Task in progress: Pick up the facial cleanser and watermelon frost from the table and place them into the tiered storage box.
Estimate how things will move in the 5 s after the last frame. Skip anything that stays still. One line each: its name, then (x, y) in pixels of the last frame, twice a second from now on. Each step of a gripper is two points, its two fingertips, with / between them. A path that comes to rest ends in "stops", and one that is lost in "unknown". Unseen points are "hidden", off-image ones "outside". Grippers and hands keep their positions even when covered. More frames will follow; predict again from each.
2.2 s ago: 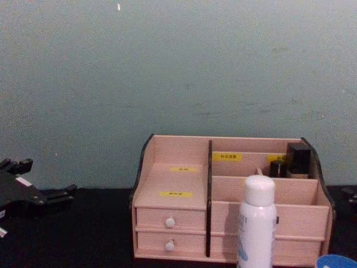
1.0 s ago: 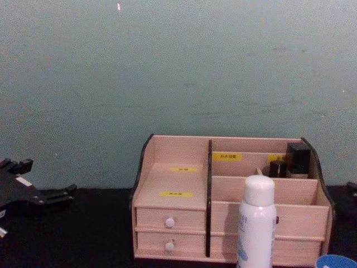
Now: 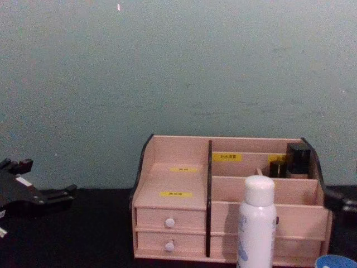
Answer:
white spray bottle: (257, 232) (257, 232) (257, 232) (257, 232) (257, 232) (257, 232) (257, 232) (257, 232) (258, 231) (256, 225) (258, 149)
robot's right gripper: (326, 200)/outside (281, 218)/(310, 188) (258, 228)/(288, 199) (246, 227)/(276, 200) (239, 232)/(269, 205) (236, 234)/(266, 209) (236, 235)/(266, 211) (237, 233)/(264, 212) (241, 229)/(260, 215) (240, 223)/(257, 209) (245, 135)/(262, 129)

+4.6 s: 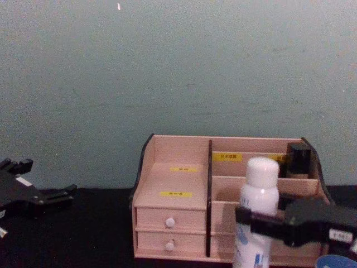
white spray bottle: (257, 216) (259, 132) (253, 114) (250, 123) (248, 135) (247, 149) (245, 156) (243, 158) stops
robot's right gripper: (241, 212)/(258, 199) (244, 121)/(263, 116) (238, 108)/(259, 103) (236, 119)/(256, 113) (235, 131)/(255, 124) (233, 148)/(253, 141) (232, 153)/(251, 146) (230, 153)/(253, 145) (226, 155)/(258, 143) (230, 143)/(264, 130) (252, 138)/(284, 122)

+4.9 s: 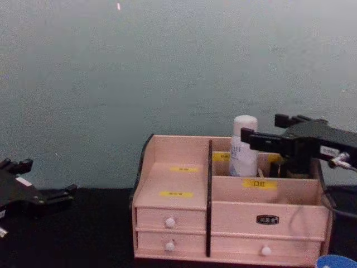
robot's right gripper: (246, 136)/(279, 121) (282, 163)/(312, 143) (305, 217)/(333, 193) (327, 253)/(354, 224) outside/(356, 244) outside/(356, 252) outside/(351, 256) outside/(351, 260) stops

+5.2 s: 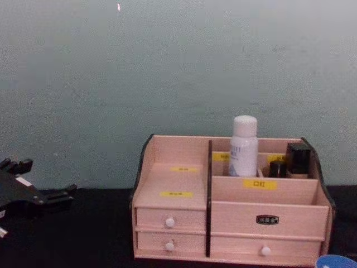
clear jar with blue lid: (333, 267) (333, 267) (333, 267) (314, 252) (294, 236) (275, 219) (243, 186) (212, 175) (191, 169) (181, 170) (180, 172)
robot's right gripper: outside/(352, 262) outside/(348, 265) outside/(347, 265) outside/(342, 258) (302, 256)/(319, 234) (268, 213)/(285, 193) (233, 180)/(252, 162) (200, 167)/(220, 151) (178, 162)/(199, 147) (170, 164)/(191, 150) (170, 167)/(190, 155)

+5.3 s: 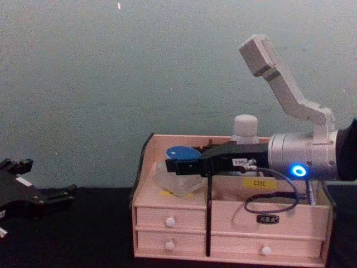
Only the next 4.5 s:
robot's right gripper: (170, 165)/(191, 154) (170, 166)/(191, 154) (167, 168)/(195, 152) (173, 155)/(202, 137) (225, 168)/(249, 143) (333, 166)/outside outside (356, 202)/outside stops

